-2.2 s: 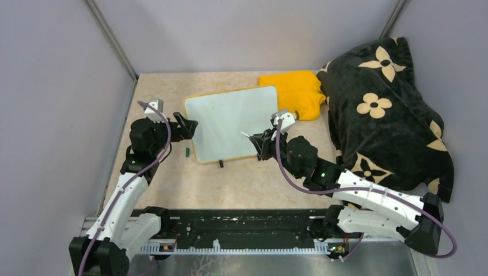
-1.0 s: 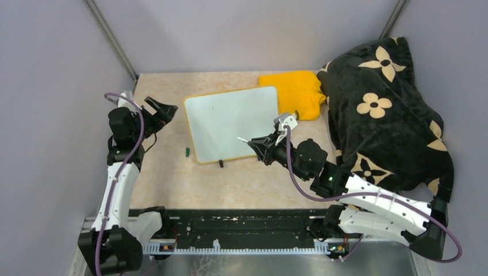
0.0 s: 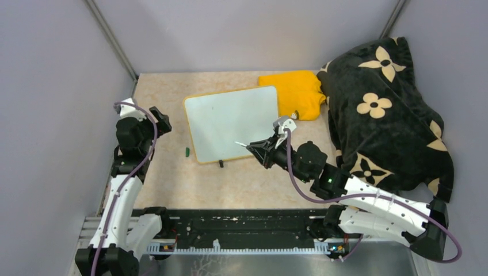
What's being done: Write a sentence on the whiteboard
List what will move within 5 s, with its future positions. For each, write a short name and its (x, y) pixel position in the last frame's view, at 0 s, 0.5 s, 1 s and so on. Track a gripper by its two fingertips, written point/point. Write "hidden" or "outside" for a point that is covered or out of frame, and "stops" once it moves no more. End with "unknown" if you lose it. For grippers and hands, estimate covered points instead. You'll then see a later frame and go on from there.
white marker pen: (248, 147) (247, 146) (247, 144) (243, 144) (238, 144) (228, 134) (223, 128) (225, 127) (222, 124) (217, 121) (215, 120)
robot's left gripper: (145, 124)/(166, 116) (172, 123)/(187, 123) (188, 128)/(196, 131) (193, 132)/(196, 134) (195, 135)/(197, 136) stops
robot's right gripper: (248, 145)/(250, 144) (247, 144)/(249, 143) (247, 142)/(249, 141) (245, 142)/(246, 141) (238, 142)/(239, 140) (228, 133)/(230, 132) (217, 122)/(219, 121) (221, 124)/(223, 123) (217, 121)/(219, 120) (211, 118)/(213, 117) (212, 117)/(213, 116)

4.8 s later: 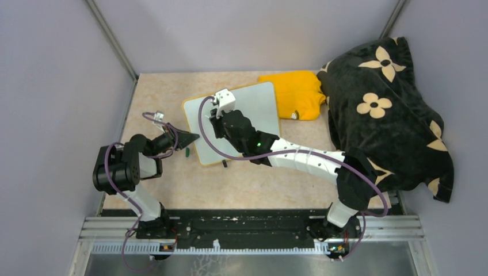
robot's right gripper: (211, 119)/(213, 118) (210, 117)/(212, 116) (209, 113)/(211, 112) (208, 115)/(210, 114) (206, 116)/(208, 115) (206, 118)/(208, 117) (210, 122)/(212, 121) (211, 123)/(213, 122) (209, 126)/(210, 125) (206, 129)/(208, 128) (213, 127)/(215, 126)

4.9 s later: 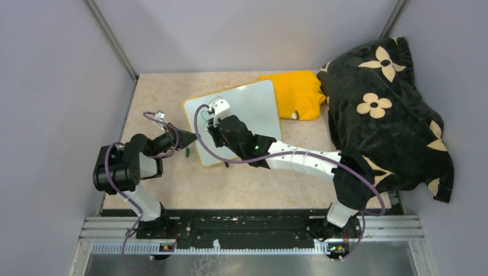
white marker pen: (213, 130) (220, 124) (218, 122) (217, 121) (218, 123) (219, 124) (219, 124) (218, 120) (220, 119) (222, 121) (223, 123)
robot's right gripper: (209, 130)/(211, 129) (216, 122)/(218, 120) (214, 120)/(216, 119) (214, 118)/(216, 117) (214, 119)/(216, 118) (216, 123)/(218, 122) (217, 124)/(219, 123) (215, 119)/(217, 118) (217, 116)/(218, 115) (219, 120)/(221, 119) (220, 121)/(221, 120)

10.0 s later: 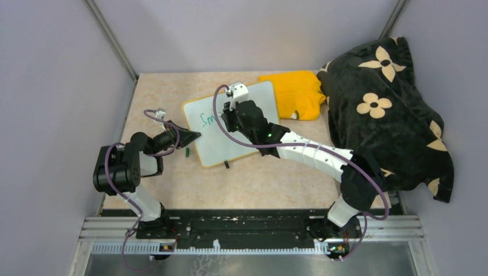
white marker pen: (226, 117) (228, 121) (230, 121) (231, 114) (230, 109) (230, 111) (231, 114) (235, 120) (239, 120) (239, 117) (237, 117)
robot's right gripper: (223, 115)/(225, 114) (224, 119)/(226, 118) (227, 120)/(229, 120) (228, 114)/(230, 113) (227, 107)/(229, 106) (226, 107)/(228, 107) (227, 112)/(229, 111) (231, 119)/(233, 118) (236, 117)/(238, 117) (234, 115)/(236, 114) (232, 115)/(234, 114)

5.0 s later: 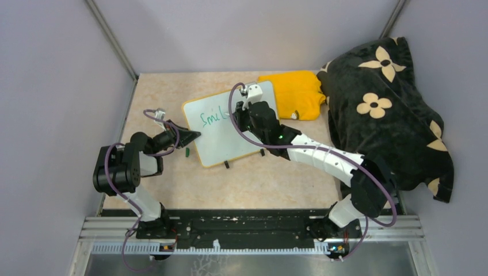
white marker pen: (237, 117) (239, 114) (239, 114) (239, 114) (239, 112) (238, 111) (238, 112) (242, 117) (247, 115) (235, 120) (223, 115)
robot's right gripper: (232, 115)/(234, 114) (235, 113)/(237, 112) (236, 112)/(238, 112) (237, 112)/(239, 111) (237, 110)/(239, 110) (235, 110)/(237, 109) (234, 111)/(235, 111) (237, 116)/(238, 116) (243, 113)/(245, 112) (232, 117)/(233, 117) (218, 114)/(220, 113)

